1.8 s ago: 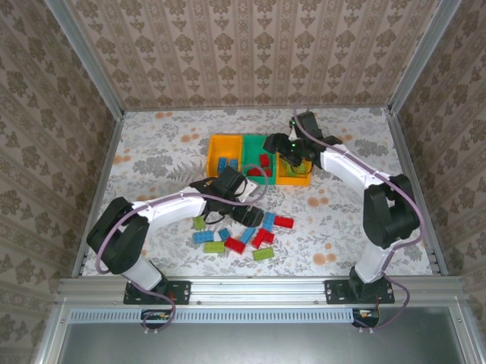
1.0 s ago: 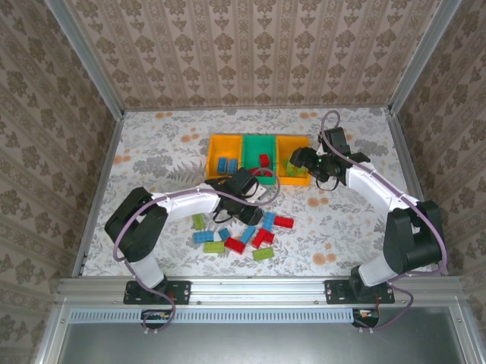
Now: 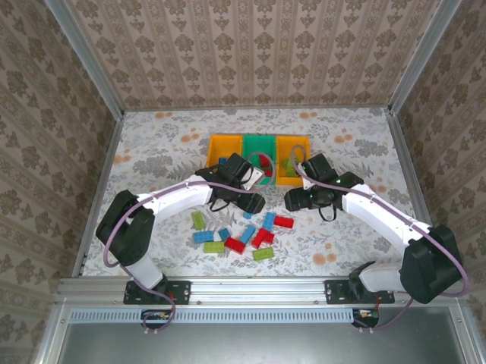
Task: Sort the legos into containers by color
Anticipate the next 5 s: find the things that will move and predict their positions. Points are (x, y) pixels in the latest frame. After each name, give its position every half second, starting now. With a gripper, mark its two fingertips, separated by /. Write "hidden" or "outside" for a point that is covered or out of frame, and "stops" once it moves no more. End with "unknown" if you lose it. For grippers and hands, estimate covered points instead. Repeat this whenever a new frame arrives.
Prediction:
small blue lego brick: (248, 215) hidden hidden hidden (221, 163) (220, 162) hidden hidden (220, 162) stops
long red lego brick: (283, 221) (283, 221) (283, 221) (283, 221) hidden hidden (279, 202) (272, 185) (261, 163) (254, 155) (251, 155)
robot's left gripper: (246, 197)/(260, 206) (246, 210)/(256, 217) (245, 201)/(249, 204) (223, 150)/(228, 150) (217, 158)/(227, 157) (213, 161)/(230, 160) (212, 165)/(229, 164) (208, 165)/(226, 164) (205, 172)/(224, 172) (213, 182)/(234, 185) (232, 203)/(250, 214)
robot's right gripper: (290, 202)/(310, 199) (295, 199)/(317, 196) (299, 202)/(321, 199) (286, 222)/(306, 213) (281, 232)/(294, 216) (286, 230)/(292, 221) (285, 218)/(289, 213) (274, 195)/(279, 192) (259, 168)/(264, 167) (254, 158)/(264, 160) (257, 159)/(272, 162)

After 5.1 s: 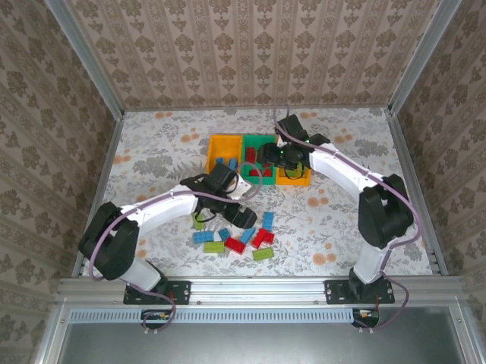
long blue lego brick: (248, 234) hidden (248, 234) hidden hidden (219, 165) (218, 164) (217, 163) hidden (217, 163) (217, 163)
long blue lego brick: (268, 221) (268, 221) (268, 221) (268, 221) (268, 221) (268, 221) (268, 221) (268, 221) (264, 212) (243, 171) (234, 157)
robot's left gripper: (235, 209)/(252, 221) (238, 229)/(252, 241) (237, 230)/(247, 240) (243, 224)/(247, 227) (221, 171)/(227, 173) (216, 166)/(222, 165) (212, 158)/(226, 156) (206, 162)/(225, 161) (192, 171)/(217, 169) (182, 180)/(207, 178) (182, 187)/(206, 183)
robot's right gripper: (261, 158)/(277, 162) (282, 161)/(299, 166) (285, 162)/(302, 168) (287, 164)/(304, 170) (276, 183)/(293, 187) (267, 207)/(284, 209) (263, 214)/(279, 215) (260, 216)/(276, 217) (262, 216)/(270, 217) (240, 169)/(247, 172) (231, 138)/(236, 143)

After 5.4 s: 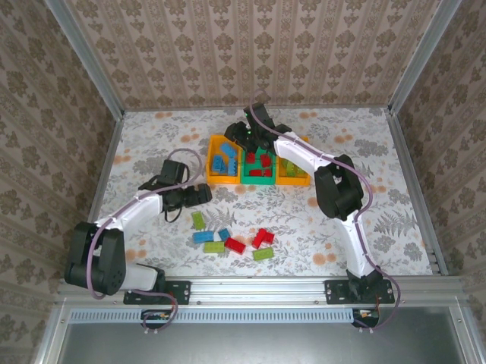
long green lego brick: (198, 220) (198, 220) (198, 220) (196, 220) (217, 201) (270, 153) (290, 155) (289, 160) stops
robot's left gripper: (182, 202)/(206, 196) (187, 218)/(210, 211) (188, 224)/(206, 218) (189, 224)/(199, 222) (207, 203)/(214, 201) (269, 153)/(274, 153) (289, 155)/(296, 155) (285, 150)/(302, 146) (267, 150)/(286, 147) (232, 161)/(251, 155) (222, 167)/(241, 161)
robot's right gripper: (227, 136)/(237, 143) (228, 138)/(240, 147) (253, 142)/(267, 149) (304, 158)/(322, 166) (322, 168)/(340, 178) (322, 195)/(339, 206) (313, 208)/(330, 218) (307, 212)/(324, 221) (275, 218)/(294, 219) (258, 231)/(277, 226) (266, 239)/(278, 225)

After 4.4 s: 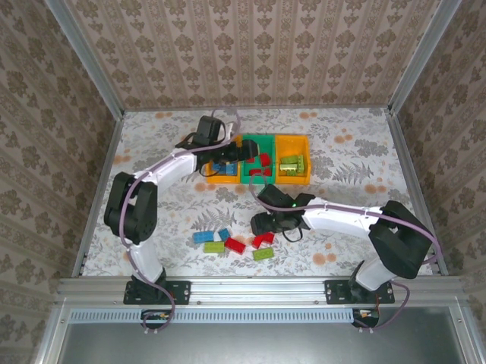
small red lego brick: (269, 237) hidden hidden hidden hidden hidden hidden hidden (259, 163) stops
long red lego brick: (259, 238) (259, 238) (259, 238) (258, 237) (254, 236) (249, 234) (249, 234) (249, 234) (249, 234) hidden hidden
robot's left gripper: (238, 157)/(257, 152) (223, 166)/(242, 160) (216, 168)/(235, 162) (211, 172)/(230, 165) (210, 174)/(229, 167) (207, 177)/(227, 170) (209, 182)/(230, 180) (209, 188)/(232, 190) (199, 185)/(222, 184) stops
robot's right gripper: (257, 227)/(276, 223) (265, 239)/(280, 226) (268, 245)/(277, 229) (267, 241)/(272, 233) (265, 219)/(271, 213) (258, 163)/(265, 162) (252, 158)/(268, 159) (262, 186)/(280, 177) (254, 258)/(262, 238) (257, 268)/(262, 249) (260, 260)/(262, 251)

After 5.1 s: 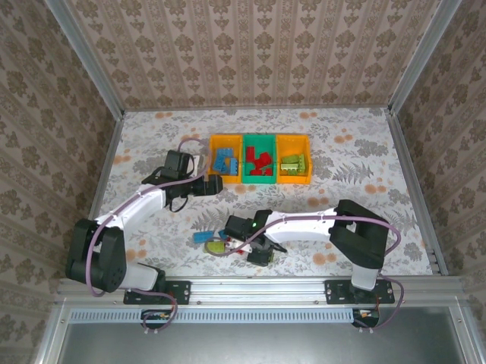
long red lego brick: hidden (249, 234) (249, 234) (249, 234) (249, 234) (248, 218) (250, 188) (256, 157) (260, 158) (265, 159) (267, 159)
long green lego brick: (263, 258) hidden hidden hidden (294, 165) stops
long red lego brick: (235, 245) (235, 245) (235, 245) (235, 245) (235, 245) (235, 245) (235, 245) (235, 245) (235, 245) (235, 245) (238, 235)
robot's left gripper: (195, 186)/(218, 184) (196, 187)/(219, 185) (214, 194)/(238, 201) (238, 214)/(260, 226) (239, 227)/(259, 238) (250, 228)/(256, 232) (248, 178)/(255, 180) (254, 156)/(261, 155) (250, 150)/(270, 147) (226, 146)/(247, 141) (214, 156)/(236, 150)
robot's right gripper: (261, 259)/(263, 251) (280, 207)/(286, 202) (286, 154)/(294, 153) (285, 156)/(302, 156) (289, 145)/(310, 147) (300, 149)/(322, 153) (301, 171)/(322, 174) (280, 206)/(299, 200) (246, 241)/(261, 226) (232, 247)/(246, 229) (234, 256)/(242, 242)

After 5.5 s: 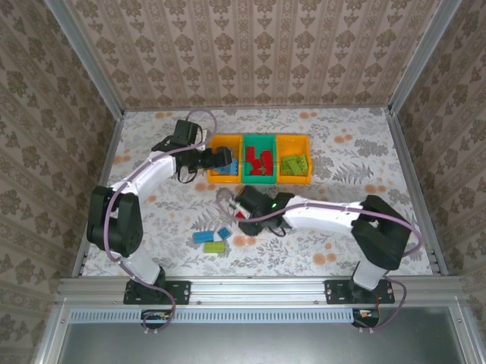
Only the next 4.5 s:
long red lego brick: (245, 219) (253, 158) (256, 165) (256, 165) (256, 165) (256, 165) (256, 165) hidden hidden (256, 165)
long green lego brick: (213, 247) (213, 247) (213, 247) (213, 247) (213, 247) hidden hidden hidden hidden (291, 162)
small blue lego brick: (224, 233) (224, 233) (224, 233) (224, 233) (224, 233) hidden hidden hidden (232, 224) (232, 224)
robot's left gripper: (206, 165)/(228, 160) (198, 177)/(221, 173) (199, 195)/(223, 192) (193, 194)/(217, 190) (180, 206)/(204, 201) (176, 204)/(200, 197) (176, 205)/(200, 198) (176, 206)/(200, 199) (176, 208)/(199, 200) (179, 209)/(203, 204)
robot's right gripper: (245, 226)/(251, 220) (252, 167)/(260, 166) (254, 165)/(269, 165) (244, 178)/(263, 171) (223, 226)/(234, 208) (210, 258)/(216, 238) (211, 256)/(216, 239) (217, 247)/(219, 239) (227, 208)/(232, 202) (285, 165)/(293, 165)

